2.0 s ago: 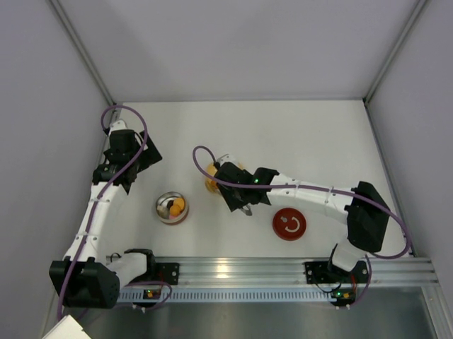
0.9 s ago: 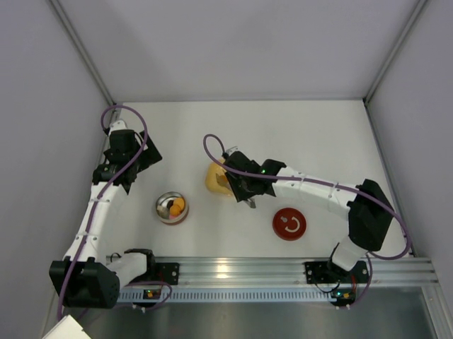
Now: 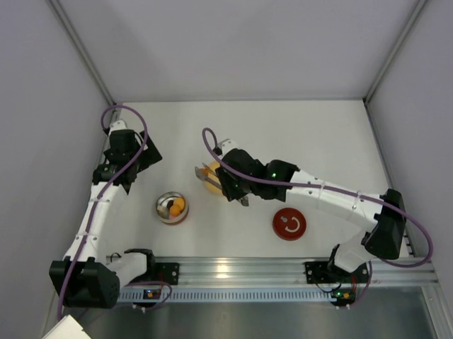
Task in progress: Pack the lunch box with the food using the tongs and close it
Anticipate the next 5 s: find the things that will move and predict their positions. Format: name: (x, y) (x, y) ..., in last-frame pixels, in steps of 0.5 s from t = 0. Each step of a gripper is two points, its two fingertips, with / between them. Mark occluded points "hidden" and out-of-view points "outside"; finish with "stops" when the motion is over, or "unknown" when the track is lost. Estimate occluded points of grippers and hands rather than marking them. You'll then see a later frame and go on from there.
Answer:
metal tongs: (223, 186) (196, 213) (193, 217) (197, 209) (277, 149) (310, 144) (311, 150) stops
orange food piece: (206, 172) (172, 204) (172, 208) stops
robot's right gripper: (224, 193)/(229, 189) (198, 219)/(202, 214) (196, 224)/(202, 218) (196, 222)/(205, 213) (275, 155)/(287, 155) (302, 157)/(313, 160) (303, 161)/(316, 165) (300, 157)/(319, 163) (305, 151)/(326, 158) (280, 202)/(299, 203) (284, 219)/(302, 223)

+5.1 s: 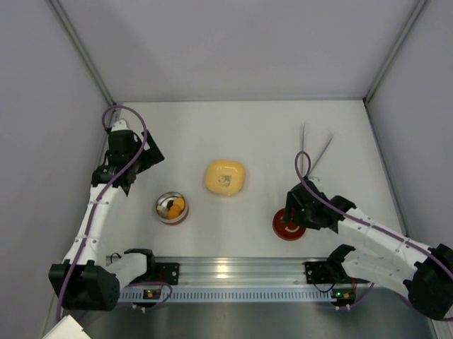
round red lid: (290, 224) (287, 222) (283, 218) (281, 216) (281, 215) (281, 215) (281, 215) (280, 215) (280, 215) (277, 215) (276, 215)
robot's right gripper: (283, 220)/(301, 224) (280, 222)/(297, 226) (279, 219)/(291, 222) (282, 219)/(289, 221) (283, 217)/(289, 218) (279, 214)/(288, 216) (277, 215)/(292, 218) (269, 210)/(287, 209) (270, 213)/(287, 210) (268, 212)/(283, 210) (268, 212)/(281, 210)

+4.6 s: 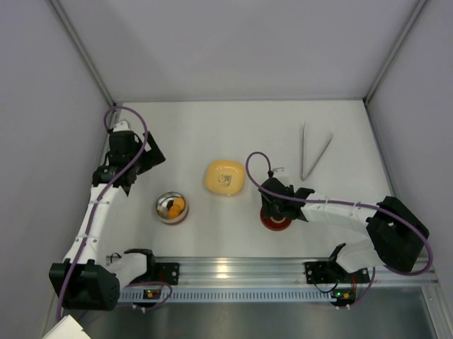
round red lid: (276, 215) (276, 216) (275, 216) (275, 216) (276, 215) (265, 202) (232, 185) (193, 185) (177, 195) (171, 202) (171, 205)
robot's left gripper: (139, 166)/(162, 154) (139, 166)/(162, 154) (140, 166)/(163, 155) (140, 166)/(163, 155) (140, 166)/(163, 155) (137, 167)/(160, 156) (125, 172)/(146, 157) (118, 158)/(139, 140) (107, 138)/(128, 118) (105, 132)/(126, 112) (105, 132)/(126, 112)
robot's right gripper: (267, 212)/(282, 210) (268, 213)/(281, 211) (266, 214)/(281, 211) (266, 213)/(278, 210) (270, 213)/(281, 211) (257, 196)/(269, 193) (222, 181)/(233, 177) (179, 182)/(190, 177) (168, 191)/(179, 185) (161, 202)/(171, 195) (161, 205)/(171, 198)

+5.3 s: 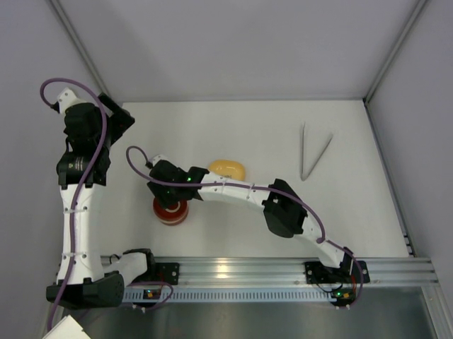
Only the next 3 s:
robot's right gripper: (160, 205)/(170, 198) (157, 209)/(170, 198) (156, 210)/(170, 199) (157, 209)/(171, 198) (157, 207)/(172, 196) (163, 205)/(178, 194) (184, 192)/(201, 181)

